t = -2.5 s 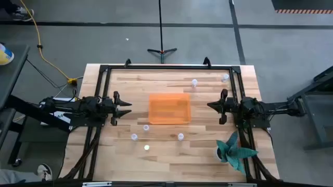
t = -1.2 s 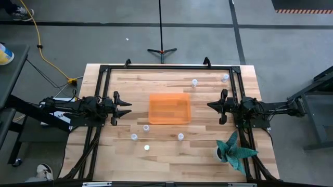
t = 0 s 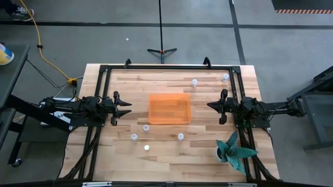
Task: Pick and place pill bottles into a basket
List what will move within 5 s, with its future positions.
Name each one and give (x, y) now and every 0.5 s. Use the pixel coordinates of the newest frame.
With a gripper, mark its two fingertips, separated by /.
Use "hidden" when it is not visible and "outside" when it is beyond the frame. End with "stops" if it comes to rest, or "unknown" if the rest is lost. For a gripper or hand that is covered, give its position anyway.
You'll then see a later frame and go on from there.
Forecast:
robot's right gripper: (207, 104)/(207, 104) (207, 104)/(207, 104) (207, 104)/(207, 104) (207, 104)/(207, 104) (207, 104)/(207, 104) (207, 104)/(207, 104) (212, 90)/(212, 88) (211, 74)/(216, 70) (215, 70)/(221, 68) (219, 71)/(225, 70) (217, 71)/(223, 69)

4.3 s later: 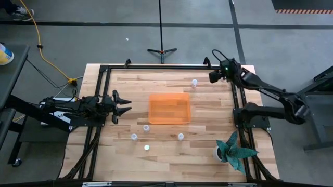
robot's right gripper: (215, 70)/(221, 68) (218, 70)/(225, 68) (206, 74)/(211, 72) (212, 74)/(218, 72) (222, 77)/(228, 75) stops

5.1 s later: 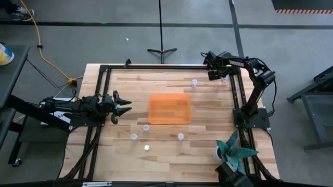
white pill bottle: (225, 78) (224, 78) (224, 78) (224, 79) (221, 79) (211, 84) (196, 90) (182, 96) (173, 99) hidden hidden
robot's right gripper: (223, 78)/(229, 76) (223, 78)/(228, 76) (223, 77)/(227, 76) (223, 78)/(227, 77) (222, 79)/(226, 78) (211, 85)/(215, 83) (193, 95)/(196, 93) (180, 103)/(182, 100) (174, 100)/(176, 96) (180, 101)/(182, 97) (180, 103)/(182, 98)

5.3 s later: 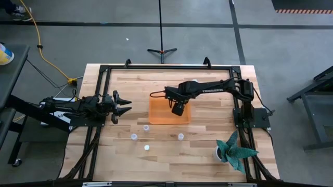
robot's right gripper: (179, 104)/(182, 98) (183, 87)/(188, 81) (189, 80)/(196, 75) (192, 84)/(198, 79) (191, 84)/(197, 79) (194, 84)/(197, 81) (194, 82)/(197, 79) (179, 88)/(182, 85) (179, 105)/(180, 102) (182, 114)/(184, 110) (177, 111)/(180, 105)

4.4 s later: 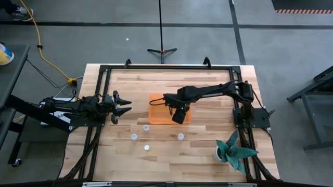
white pill bottle: (181, 137) hidden hidden hidden hidden hidden hidden hidden (172, 115) stops
robot's right gripper: (181, 113)/(183, 110) (179, 112)/(182, 107) (173, 128)/(172, 120) (179, 141)/(177, 134) (181, 140)/(179, 132) (181, 138)/(180, 134) (172, 134)/(171, 129) (171, 115)/(170, 111) (172, 116)/(172, 112) (171, 116)/(171, 110) (174, 108)/(174, 103)

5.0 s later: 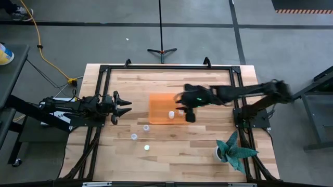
robot's left gripper: (132, 103)/(132, 109) (132, 103)/(132, 109) (132, 103)/(132, 109) (131, 98)/(131, 105) (130, 96)/(130, 107) (143, 115)/(142, 125) (133, 128)/(134, 137) (135, 131)/(136, 140) (137, 130)/(138, 139) (132, 129)/(134, 140) (132, 132)/(134, 142)
robot's right gripper: (176, 108)/(176, 103) (201, 106)/(201, 102) (208, 104)/(209, 100) stops

